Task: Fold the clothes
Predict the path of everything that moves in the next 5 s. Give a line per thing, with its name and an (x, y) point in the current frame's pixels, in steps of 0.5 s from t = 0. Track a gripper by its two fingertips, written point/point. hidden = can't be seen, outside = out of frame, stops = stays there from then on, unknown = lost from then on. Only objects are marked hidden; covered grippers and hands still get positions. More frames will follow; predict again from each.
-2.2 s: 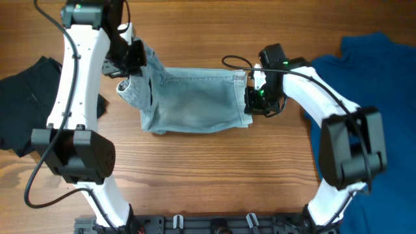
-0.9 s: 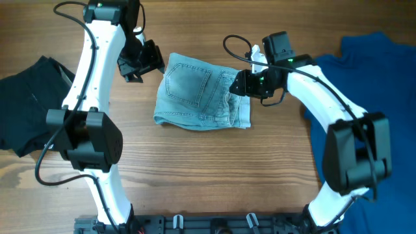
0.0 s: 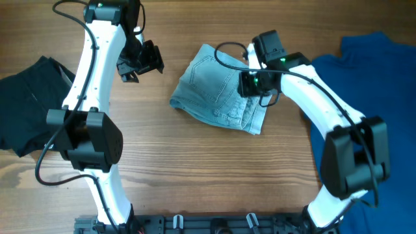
light blue denim shorts: (221, 92) (223, 92) (239, 88) (252, 94) (252, 94) (253, 94) (254, 95) (247, 93) (225, 87) (218, 86) (226, 89)
robot's left gripper: (140, 80)/(161, 72) (139, 80)/(162, 71) (138, 80)/(161, 71) (137, 79)/(161, 70) (166, 69)/(188, 69) (207, 96)/(210, 96) (202, 102)/(202, 102) (205, 83)/(205, 83) (185, 76)/(186, 75) (159, 90)/(180, 76) (199, 102)/(221, 91)
robot's right gripper: (239, 91)/(249, 90) (241, 94)/(259, 96) (246, 75)/(247, 75) (279, 85)/(296, 90) (267, 114)/(269, 114) (266, 113)/(270, 114) (263, 115)/(268, 116) (286, 80)/(301, 85) (275, 86)/(288, 88) (240, 102)/(245, 102) (246, 107)/(253, 110)

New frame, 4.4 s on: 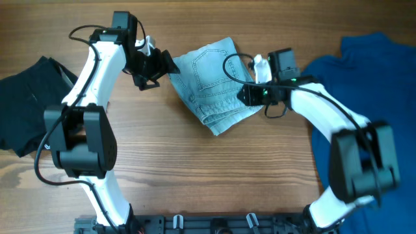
light blue denim shorts: (216, 85) (224, 88) (228, 95) (113, 74) (52, 77) (45, 87) (45, 88) hidden hidden (45, 88) (45, 88)
robot's left gripper: (160, 84)/(179, 72) (188, 101)/(211, 89) (210, 99)/(211, 98) (100, 45)/(101, 44) (26, 86)/(26, 84) outside (38, 105)/(42, 99) (85, 77)/(130, 84) (84, 82)/(129, 89) stops
robot's right gripper: (238, 97)/(245, 97) (246, 107)/(253, 110) (245, 114)/(252, 117) (249, 85)/(258, 87) (249, 85)/(258, 87) (251, 84)/(260, 86) (252, 91)/(263, 92) (286, 80)/(324, 69) (278, 94)/(313, 87) (306, 113)/(353, 98) (287, 125)/(322, 116)

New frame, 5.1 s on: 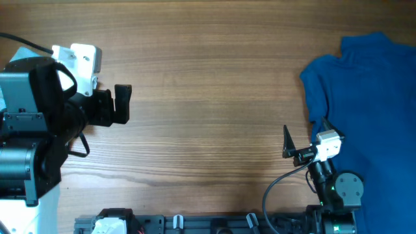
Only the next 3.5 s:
robot's left gripper: (85, 82)/(130, 88) (85, 82)/(130, 88) (75, 98)/(124, 105) (101, 115)/(139, 119) (113, 123)/(147, 125) stops

